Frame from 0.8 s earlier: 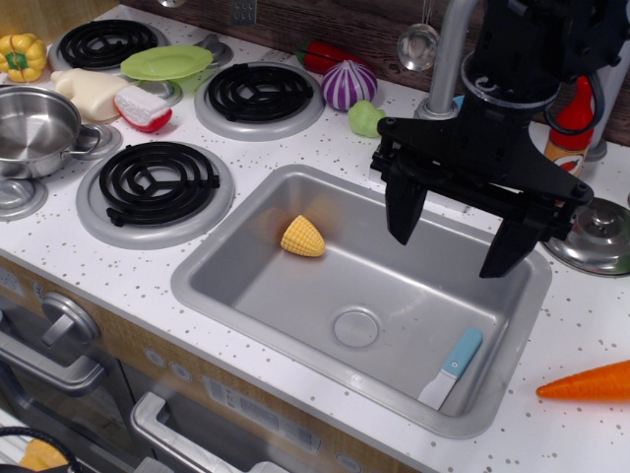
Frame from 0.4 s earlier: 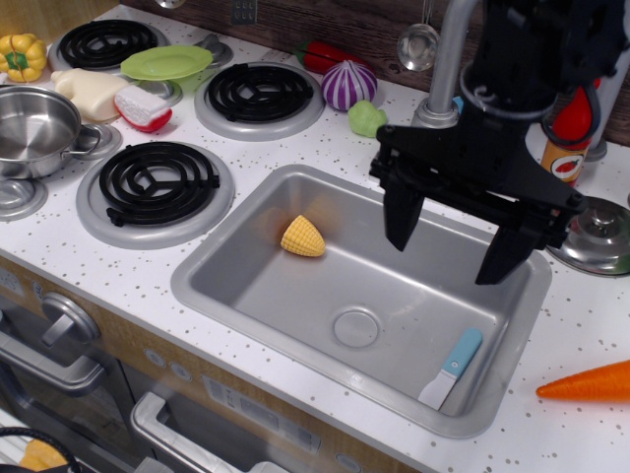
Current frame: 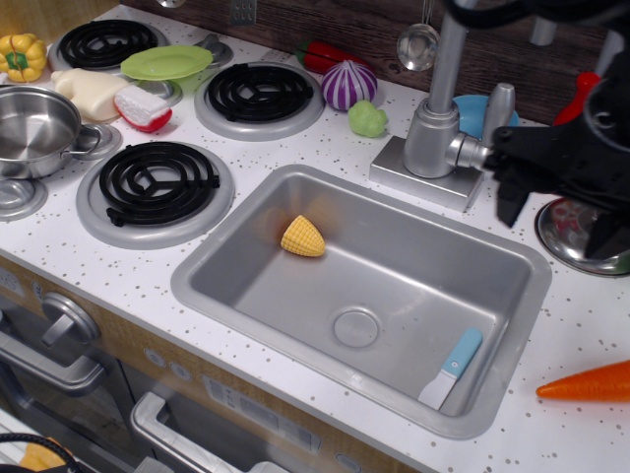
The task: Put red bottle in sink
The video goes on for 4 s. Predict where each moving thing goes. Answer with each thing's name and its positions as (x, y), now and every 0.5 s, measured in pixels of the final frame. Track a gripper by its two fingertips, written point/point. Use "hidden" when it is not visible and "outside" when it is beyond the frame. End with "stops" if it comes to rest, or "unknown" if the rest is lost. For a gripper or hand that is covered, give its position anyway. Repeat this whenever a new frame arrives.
red sauce bottle: (568, 140) (568, 140) (568, 140) (570, 140) (572, 141) (563, 141) (556, 141) (485, 197) (415, 272)
black robot gripper: (508, 227)/(592, 258) (539, 155)/(616, 183) (558, 105)/(628, 132) (562, 94)/(628, 120) (564, 98)/(620, 121) (558, 108)/(590, 123) (562, 104)/(592, 119) (493, 160)/(522, 178) (413, 240)/(442, 257)

